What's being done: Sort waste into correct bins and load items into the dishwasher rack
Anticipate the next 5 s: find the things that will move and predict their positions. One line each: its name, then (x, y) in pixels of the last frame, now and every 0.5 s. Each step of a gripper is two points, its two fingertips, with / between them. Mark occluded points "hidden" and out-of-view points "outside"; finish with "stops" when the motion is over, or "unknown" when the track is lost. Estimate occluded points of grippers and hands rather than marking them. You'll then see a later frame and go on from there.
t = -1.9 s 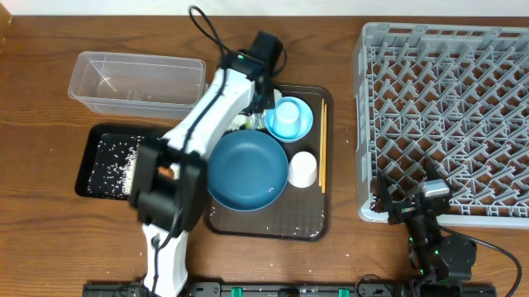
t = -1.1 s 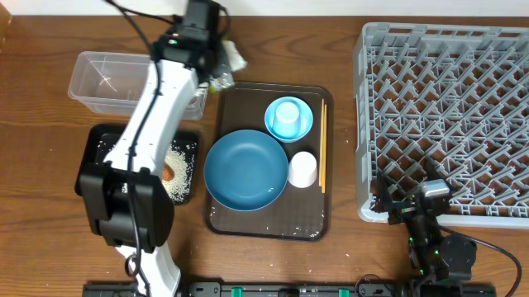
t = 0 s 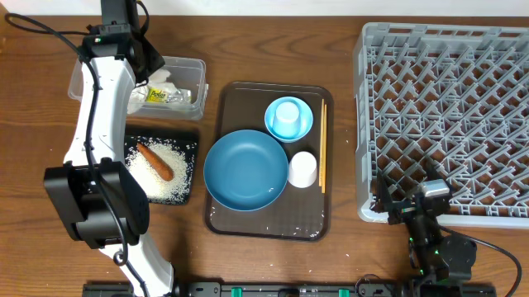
robot's left gripper: (131, 76)/(149, 62) (131, 84)/(153, 65) (88, 119)/(115, 84) (63, 139)/(85, 97) stops
robot's right gripper: (378, 173)/(423, 164) (378, 173)/(423, 164) (378, 173)/(423, 164) (369, 175)/(411, 159) (385, 177)/(415, 155) (379, 113)/(415, 103) (296, 123)/(336, 107) (282, 154)/(320, 143) (286, 170)/(316, 162) (289, 170)/(319, 161) (295, 171)/(317, 166)

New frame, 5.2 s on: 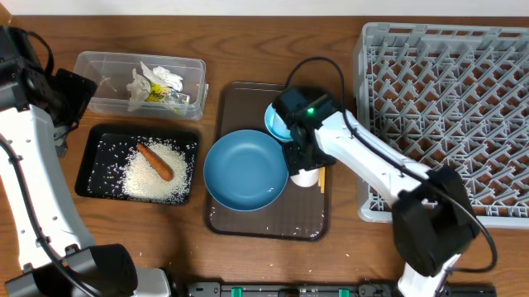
pale pink cup: (304, 169) (397, 110) (485, 108) (503, 139) (495, 146) hidden (495, 146) (495, 146) hidden hidden hidden
light blue cup: (287, 116) (287, 116) (287, 116) (287, 116) (287, 116) (287, 116) (287, 116) hidden hidden hidden (434, 68)
robot's right gripper: (295, 169)/(318, 163) (371, 102)/(399, 104) (523, 99)/outside (514, 109)/outside (491, 105)/(523, 138) (364, 80)/(401, 87) (276, 102)/(310, 96) (265, 114)/(298, 107) (277, 116)/(297, 113) (306, 76)/(329, 76) (482, 47)/(509, 60)

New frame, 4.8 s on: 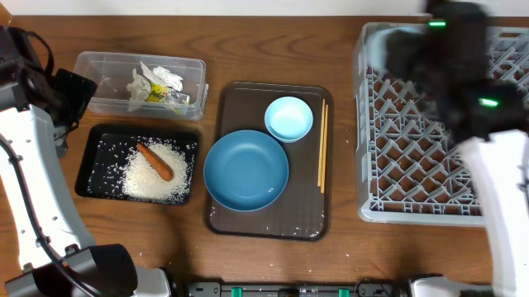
light blue cup: (387, 50) (505, 95) (527, 134) (522, 139) (521, 140) (521, 140) (521, 140) (521, 140) hidden hidden hidden
small light blue bowl: (288, 119) (288, 119) (288, 119) (288, 119) (288, 119) (288, 119) (288, 119) (299, 113) (353, 86) (406, 58) (435, 53)
robot's right gripper: (400, 41)/(427, 47) outside outside (521, 80)/outside (375, 65)/(406, 69) (274, 94)/(297, 92) (253, 115)/(277, 115) (263, 118)/(272, 118) (275, 104)/(275, 104) (376, 36)/(376, 36) (447, 44)/(447, 44)

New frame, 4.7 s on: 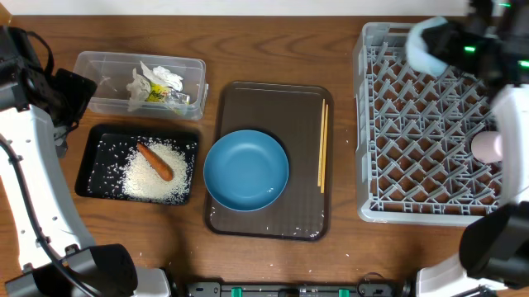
small light blue bowl: (427, 47) (441, 57) (454, 66) (458, 69) (455, 68) (452, 66) (451, 64) (453, 64) (458, 79) (458, 93) (456, 92)
robot's right gripper: (426, 33)/(426, 33) (452, 53)/(452, 53) (475, 59)/(475, 59) (457, 53)/(457, 53) (457, 54)/(457, 54) (461, 54)/(461, 54) (462, 48)/(462, 48) (458, 58)/(458, 58) (479, 61)/(480, 78) (511, 47)/outside (326, 81)/(362, 75)

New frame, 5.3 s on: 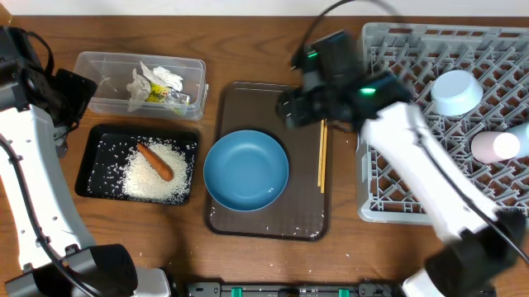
large dark blue plate: (246, 170) (246, 170) (255, 164) (266, 158) (266, 158) (266, 158) (266, 157) (265, 155) (326, 132) (387, 110) (412, 108)
robot's right gripper: (275, 114)/(302, 106) (263, 146)/(285, 138) (282, 151)/(293, 148) (295, 118)/(311, 115) (226, 165)/(242, 151) (223, 197)/(234, 185) (231, 189)/(242, 178) (238, 184)/(238, 184) (277, 127)/(277, 127) (398, 84)/(398, 84) (411, 102)/(411, 102)

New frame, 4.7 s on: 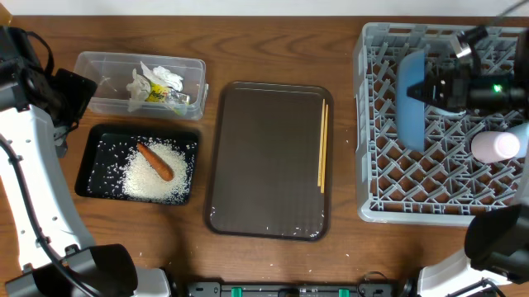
large dark blue plate: (412, 101) (412, 113) (420, 117) (438, 120) (429, 130) (422, 137) stops
robot's right gripper: (408, 93)/(408, 93) (420, 105)/(420, 105) (432, 111)/(432, 111) (465, 117)/(475, 130) (481, 125)/(505, 148) (440, 114)/(467, 129) (352, 110)/(382, 114) (305, 122)/(328, 123) (303, 136)/(323, 137) (302, 137)/(321, 139) (303, 140)/(322, 141)

